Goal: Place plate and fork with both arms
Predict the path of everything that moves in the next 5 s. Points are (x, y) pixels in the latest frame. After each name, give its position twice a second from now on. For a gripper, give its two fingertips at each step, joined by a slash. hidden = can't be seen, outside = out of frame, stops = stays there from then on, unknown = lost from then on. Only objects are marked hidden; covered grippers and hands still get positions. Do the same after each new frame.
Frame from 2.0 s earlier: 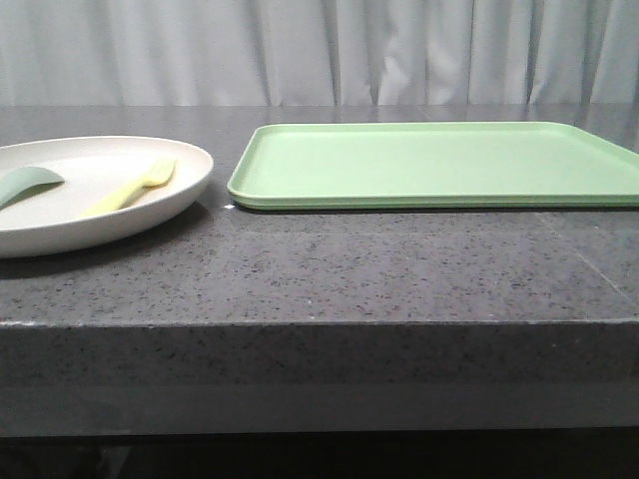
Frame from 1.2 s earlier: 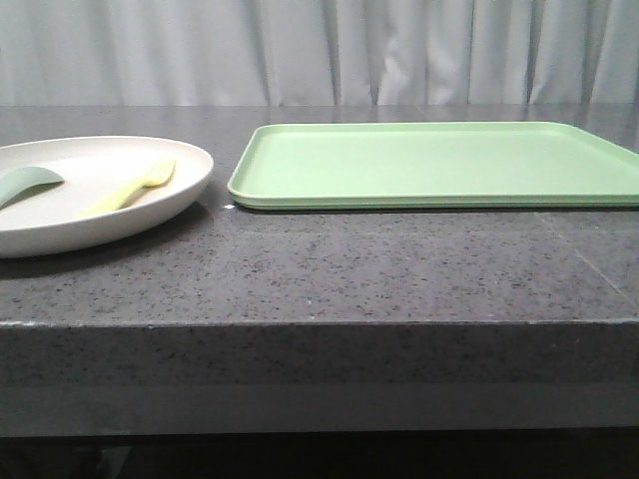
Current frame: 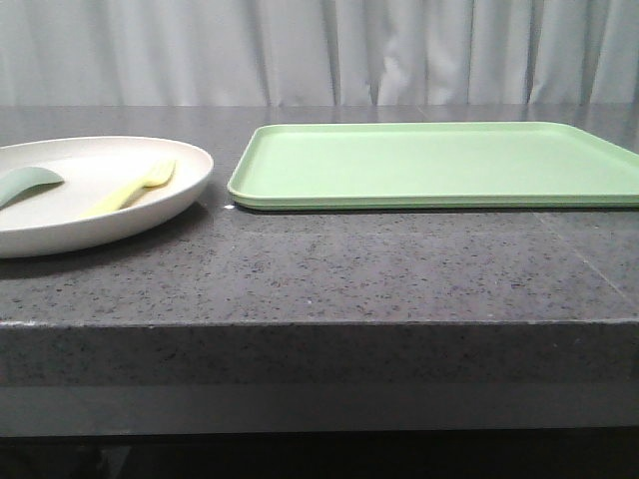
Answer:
cream round plate: (76, 194) (76, 194) (76, 194) (76, 194) (76, 194) (76, 194) (75, 193) (78, 184) (105, 132) (231, 82) (396, 112)
yellow plastic fork: (128, 190) (128, 190) (128, 190) (128, 190) (128, 190) (128, 190) (126, 190) (125, 188) (159, 141) (297, 83) (446, 117)
grey-green spoon: (14, 187) (14, 187) (14, 187) (14, 187) (14, 187) (14, 187) (14, 186) (16, 172) (46, 119) (176, 80) (338, 109)
robot's left gripper: outside outside outside outside outside outside outside outside outside (109, 67)/(112, 65) (305, 110)/(307, 109)

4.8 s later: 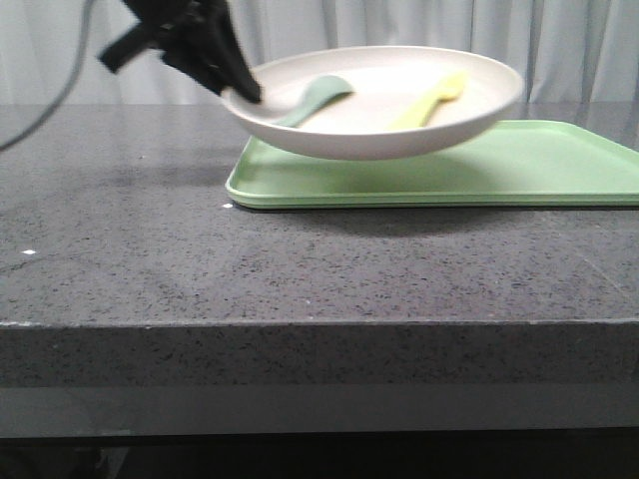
cream round plate: (372, 102) (434, 129) (435, 146) stops
yellow plastic fork: (428, 103) (474, 141) (476, 147) (476, 147) (476, 147) (476, 147) (476, 147) (476, 147) (476, 147) (474, 138) (550, 59)
grey-green spoon: (313, 102) (377, 120) (378, 144) stops
robot's left gripper: (251, 97)/(253, 95) (319, 110)/(326, 105) (311, 117)/(338, 99) (314, 35)/(331, 22) (174, 41)/(174, 41) (40, 34)/(40, 34) outside outside stops
robot's right gripper: outside outside outside outside outside outside (589, 0)/outside (452, 79)/(511, 88) (449, 138)/(499, 145) (469, 140)/(477, 142) (553, 55)/(563, 56)

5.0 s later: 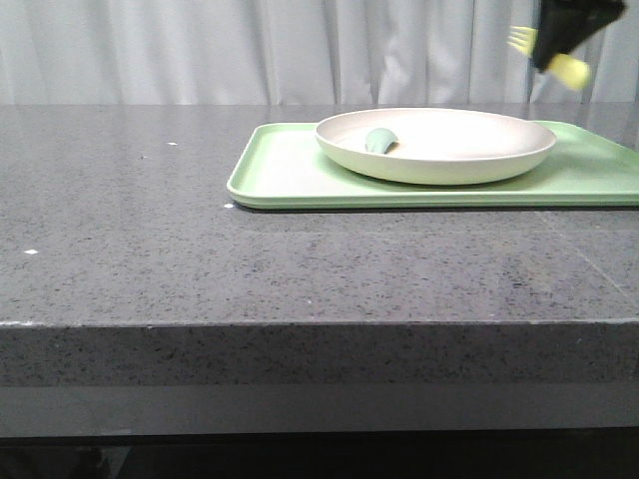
yellow plastic fork: (550, 59) (601, 148) (591, 164) stops
robot's right gripper: (555, 55)/(565, 56) (599, 141)/(609, 141) (583, 134)/(620, 135) outside outside outside outside stops

